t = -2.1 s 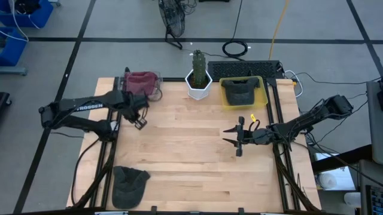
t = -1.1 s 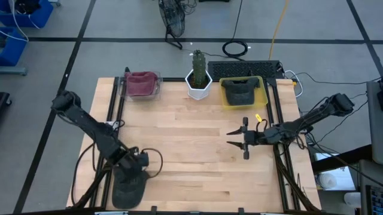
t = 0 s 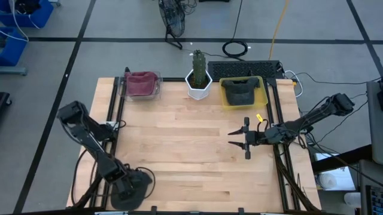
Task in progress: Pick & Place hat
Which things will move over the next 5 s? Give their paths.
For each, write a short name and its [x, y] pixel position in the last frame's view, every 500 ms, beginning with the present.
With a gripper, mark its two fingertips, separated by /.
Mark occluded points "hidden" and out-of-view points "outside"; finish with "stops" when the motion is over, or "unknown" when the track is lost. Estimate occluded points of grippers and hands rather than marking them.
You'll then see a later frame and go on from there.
dark grey cap: [130, 190] [150, 173] [177, 149] [199, 138] [210, 139] [210, 139] [210, 139] [210, 139] [210, 137] [210, 131] [211, 129]
robot's left gripper: [128, 184]/[129, 194] [139, 184]/[139, 187] [177, 153]/[177, 154] [202, 140]/[202, 141] [212, 133]/[213, 141] [199, 117]/[200, 124] [181, 115]/[181, 119] [176, 114]/[176, 118] stops
robot's right gripper: [228, 141]/[228, 134] [228, 141]/[228, 134] [228, 141]/[228, 134] [228, 141]/[228, 135] [229, 142]/[229, 135] [220, 143]/[221, 137] [205, 154]/[205, 148] [201, 160]/[201, 154] [203, 157]/[202, 149] [206, 148]/[207, 144] [207, 150]/[208, 147]

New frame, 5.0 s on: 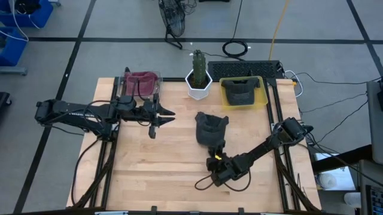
dark grey cap: [211, 129] [211, 129] [212, 127] [212, 126] [211, 127] [212, 124] [213, 121] [218, 115] [238, 101] [250, 91] [249, 91]
robot's right gripper: [207, 150]/[208, 147] [206, 148]/[207, 143] [208, 142]/[209, 138] [209, 146]/[210, 142] [210, 146]/[210, 142] [210, 139]/[211, 135] [214, 133]/[214, 133] [226, 122]/[226, 122] [242, 104]/[242, 104] [250, 98]/[250, 98] [250, 97]/[250, 97]

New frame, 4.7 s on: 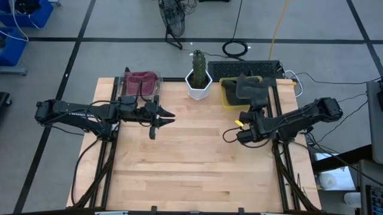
dark grey cap: [252, 88] [247, 93] [244, 91] [242, 90] [241, 91] [242, 91] [241, 94] [241, 95] [241, 94] [241, 92] [241, 91]
robot's right gripper: [250, 96]/[250, 96] [249, 99]/[249, 99] [240, 102]/[240, 102] [243, 93]/[243, 93] [244, 98]/[244, 98] [245, 97]/[248, 95] [242, 94]/[250, 90] [238, 88]/[246, 83] [222, 109]/[225, 102] [240, 105]/[245, 100] [240, 95]/[246, 91]

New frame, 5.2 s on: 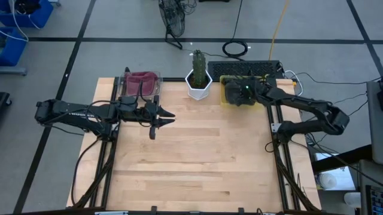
robot's left gripper: [176, 116]/[176, 120] [176, 116]/[176, 120] [176, 116]/[176, 120] [176, 116]/[176, 119] [176, 116]/[176, 119] [176, 116]/[176, 120] [176, 116]/[176, 119] [176, 116]/[176, 119] [175, 115]/[175, 119] [165, 119]/[165, 123] [160, 121]/[160, 125]
robot's right gripper: [240, 92]/[246, 88] [239, 83]/[245, 79] [240, 85]/[246, 81] [240, 102]/[245, 98] [239, 100]/[244, 96] [241, 97]/[246, 93] [238, 92]/[244, 89] [239, 98]/[245, 95] [239, 99]/[244, 95] [233, 113]/[235, 108] [236, 119]/[237, 117]

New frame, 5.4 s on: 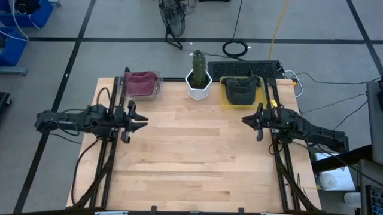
robot's right gripper: [243, 119]/[243, 118] [242, 124]/[242, 123] [241, 129]/[241, 128] [240, 132]/[240, 132] [240, 128]/[240, 128] [240, 125]/[240, 125] stops

